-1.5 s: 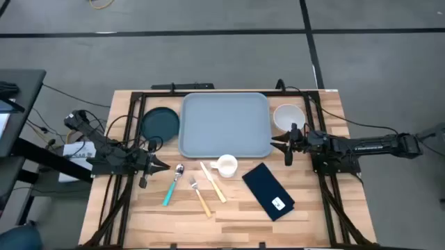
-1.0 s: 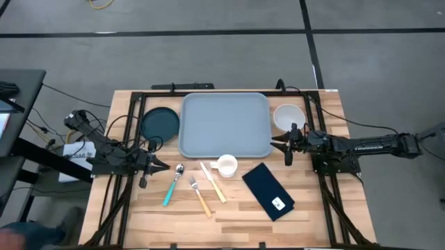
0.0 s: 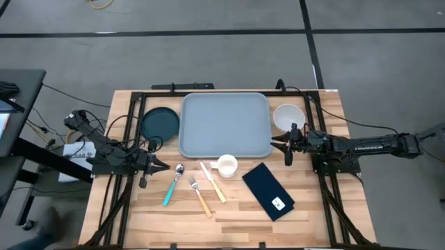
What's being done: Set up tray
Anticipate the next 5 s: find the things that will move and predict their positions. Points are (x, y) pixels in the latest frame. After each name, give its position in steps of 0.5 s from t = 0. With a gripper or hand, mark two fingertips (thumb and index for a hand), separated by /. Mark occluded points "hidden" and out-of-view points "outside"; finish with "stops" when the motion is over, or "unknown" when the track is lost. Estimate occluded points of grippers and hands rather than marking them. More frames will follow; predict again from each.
robot's left gripper: (170, 168)/(170, 169) (170, 168)/(170, 169) (170, 168)/(170, 169) (171, 166)/(171, 167) (171, 166)/(171, 167) (171, 166)/(171, 167) (171, 157)/(171, 158) (169, 145)/(169, 145) (171, 159)/(170, 160) (175, 163)/(174, 164) (198, 164)/(198, 165)
robot's right gripper: (270, 143)/(271, 139) (270, 143)/(271, 139) (270, 143)/(271, 139) (270, 143)/(271, 139) (270, 143)/(271, 139) (270, 143)/(271, 139) (270, 143)/(271, 139) (270, 143)/(271, 139) (273, 134)/(273, 130) (272, 136)/(271, 132) (264, 147)/(263, 142)

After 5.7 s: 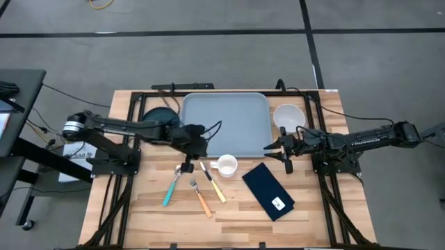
robot's left gripper: (207, 155)/(207, 156) (214, 149)/(213, 151) (218, 144)/(216, 150) (219, 152)/(217, 159) (219, 172)/(217, 178) (220, 180)/(217, 187) (226, 163)/(224, 170) (227, 149)/(226, 155) (226, 152)/(226, 158) stops

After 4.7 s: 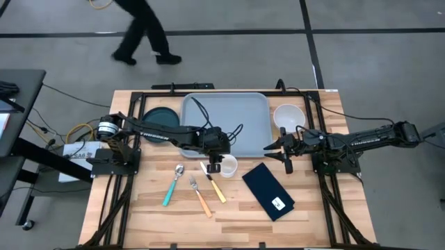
white mug: (226, 166) (224, 166) (222, 166) (220, 165) (220, 165) (212, 158) (191, 150) (187, 133) (189, 118) (189, 110) (190, 101)
robot's left gripper: (225, 152)/(224, 158) (224, 153)/(224, 159) (224, 154)/(224, 160) (224, 154)/(224, 158) (224, 156)/(224, 156) (219, 150)/(219, 150) (195, 142)/(195, 143) (190, 113)/(190, 113) (200, 107)/(200, 107) (199, 100)/(199, 100) (198, 96)/(198, 96)
robot's right gripper: (264, 155)/(263, 150) (264, 155)/(263, 150) (264, 154)/(263, 149) (263, 153)/(263, 148) (263, 153)/(263, 148) (263, 153)/(263, 148) (263, 153)/(263, 148) (263, 148)/(263, 143) (263, 145)/(263, 140) stops

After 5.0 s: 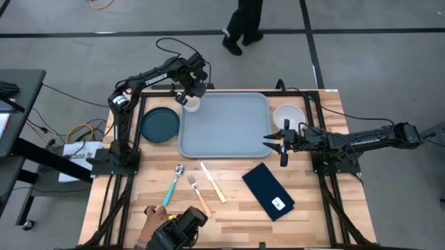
human hand: (169, 218)/(162, 207) (170, 217)/(163, 207) (170, 217)/(163, 206) (170, 217)/(162, 207) (169, 219)/(158, 210) (166, 223)/(152, 213) outside outside outside outside outside
robot's left gripper: (198, 96)/(198, 96) (200, 97)/(200, 97) (200, 97)/(199, 98) (199, 94)/(198, 96) (195, 93)/(193, 97) (192, 91)/(190, 94) (180, 86)/(180, 91) (166, 121)/(167, 126) (169, 137)/(170, 141) stops

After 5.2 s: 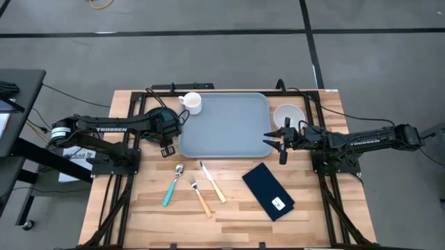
dark teal plate: (160, 125) (160, 125) (160, 125) (160, 125) (160, 125) (160, 125) (160, 125) (157, 124) (152, 123) (151, 120) (169, 115)
robot's left gripper: (169, 137)/(170, 140) (173, 150)/(173, 155) (170, 141)/(172, 145) (168, 139)/(171, 147) (172, 141)/(173, 149) (167, 139)/(171, 146) (164, 139)/(166, 145) (159, 142)/(162, 148) (157, 144)/(157, 144) (153, 139)/(153, 139) (170, 138)/(170, 138)

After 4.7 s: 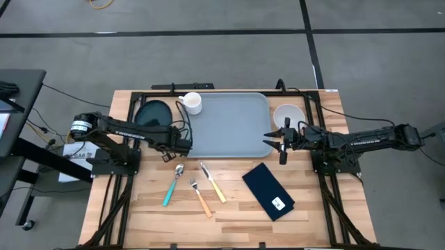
dark teal plate: (154, 118) (179, 113) (207, 121) (219, 125) (215, 126) stops
robot's left gripper: (159, 139)/(159, 139) (179, 136)/(179, 136) (206, 141)/(206, 141) (207, 139)/(207, 139) (203, 141)/(203, 141) (201, 142)/(200, 142) (200, 142)/(199, 144) (201, 139)/(198, 144) (200, 138)/(197, 144) (201, 149)/(199, 155) (193, 134)/(193, 142)

